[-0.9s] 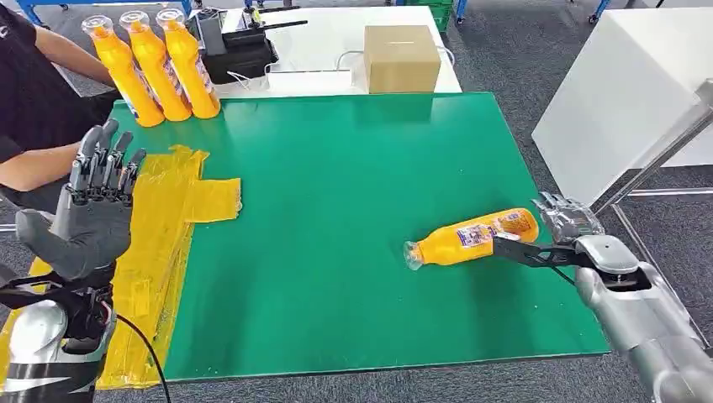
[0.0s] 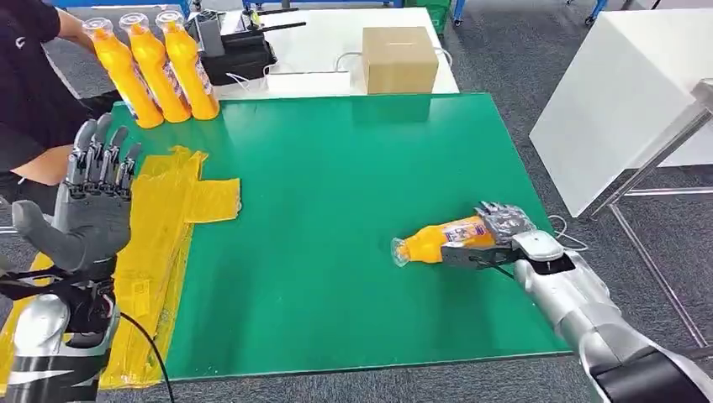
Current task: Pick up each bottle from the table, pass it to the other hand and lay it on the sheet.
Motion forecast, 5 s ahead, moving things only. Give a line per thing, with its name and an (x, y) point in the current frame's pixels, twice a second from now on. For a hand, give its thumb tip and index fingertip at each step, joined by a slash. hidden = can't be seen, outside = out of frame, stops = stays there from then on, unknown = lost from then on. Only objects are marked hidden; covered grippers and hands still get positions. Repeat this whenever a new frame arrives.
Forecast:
orange juice bottle: (459, 238) (455, 237) (451, 236) (403, 210) (361, 208) (310, 191) (245, 204) (192, 240) (174, 257) stops
left robot hand: (19, 207)/(87, 124) (24, 198)/(89, 119) (28, 189)/(91, 115) (73, 240)/(113, 169) (166, 298)/(147, 208) (207, 279)/(185, 194) (216, 273)/(188, 189) (207, 277)/(163, 189) (202, 277)/(150, 194) (202, 271)/(150, 203) (202, 265)/(149, 212)
right robot hand: (469, 257)/(477, 209) (469, 255)/(477, 214) (468, 253)/(477, 219) (421, 254)/(431, 207) (375, 249)/(382, 185) (336, 237)/(343, 176) (285, 248)/(291, 190) (249, 275)/(249, 221) (239, 292)/(235, 234) (244, 297)/(237, 230) (249, 303)/(238, 227)

